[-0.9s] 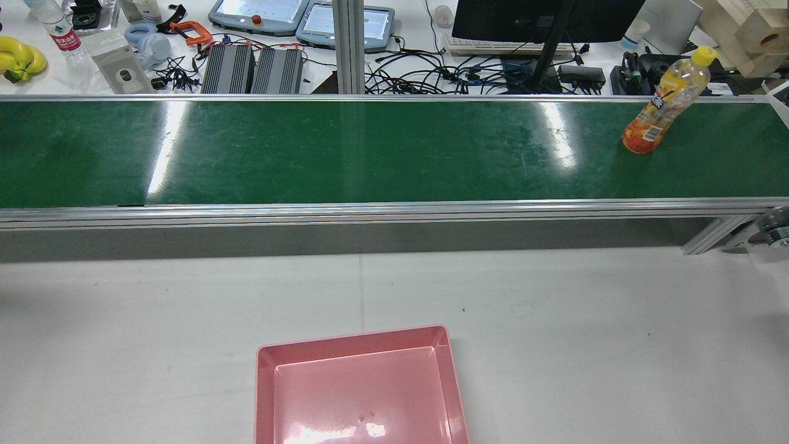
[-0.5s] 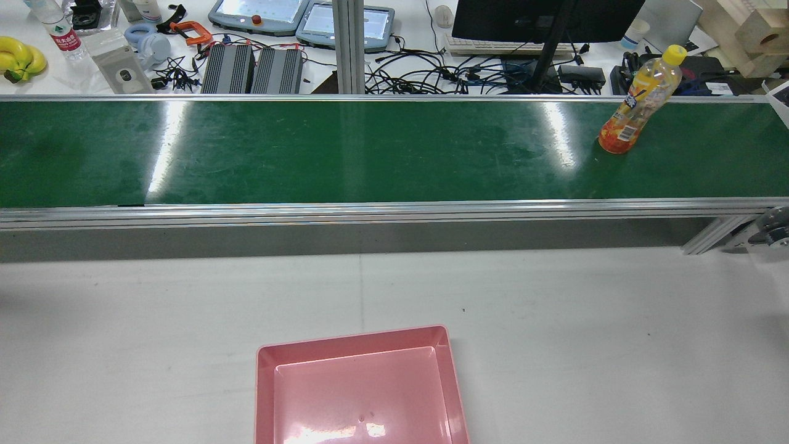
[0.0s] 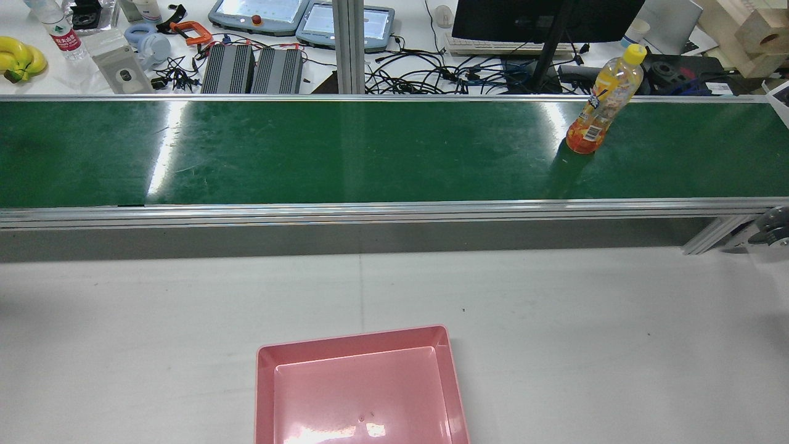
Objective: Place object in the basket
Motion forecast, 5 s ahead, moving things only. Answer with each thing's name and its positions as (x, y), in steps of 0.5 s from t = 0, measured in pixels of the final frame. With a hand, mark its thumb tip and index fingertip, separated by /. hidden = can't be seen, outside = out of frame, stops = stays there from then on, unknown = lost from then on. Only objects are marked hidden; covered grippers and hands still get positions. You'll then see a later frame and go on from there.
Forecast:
orange drink bottle with yellow cap: (605, 100) (570, 100) (536, 100) (501, 100) (467, 99) (431, 99) (394, 99) (356, 99) (317, 99) (280, 97) (243, 97)
five-fingered robot hand: outside outside (9, 120)/(5, 22) (13, 121)/(28, 29) (15, 121)/(34, 28) (14, 121)/(33, 26) (24, 120)/(42, 24) (52, 118)/(70, 22) (81, 116)/(98, 22) (116, 126)/(140, 34) (137, 129)/(165, 37)

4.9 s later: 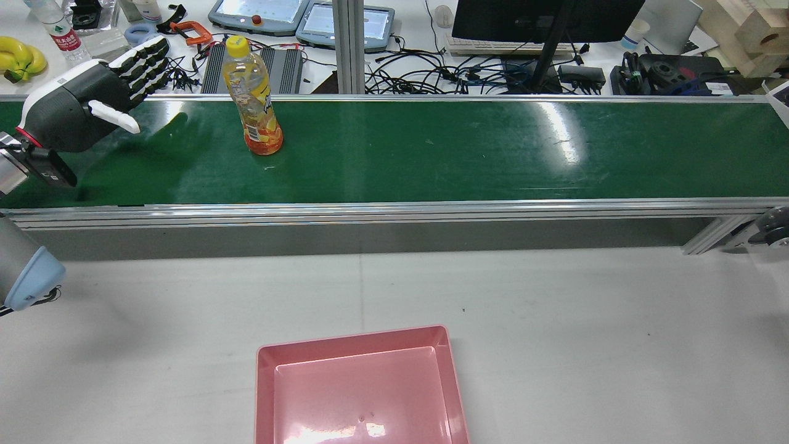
orange drink bottle with yellow cap: (253, 97) (215, 96) (178, 97) (141, 97) (185, 110) (237, 129) (285, 168) (344, 264) (388, 332) (368, 342) (334, 359)
five-fingered robot hand: (137, 130)/(164, 39) (139, 126)/(168, 31) (148, 120)/(167, 59) (156, 114)/(165, 88) (204, 118)/(214, 97) (257, 132)/(268, 111) (304, 178)/(319, 156) (364, 283)/(383, 255) (406, 363)/(427, 332) (354, 409)/(413, 340) (311, 433)/(420, 286)

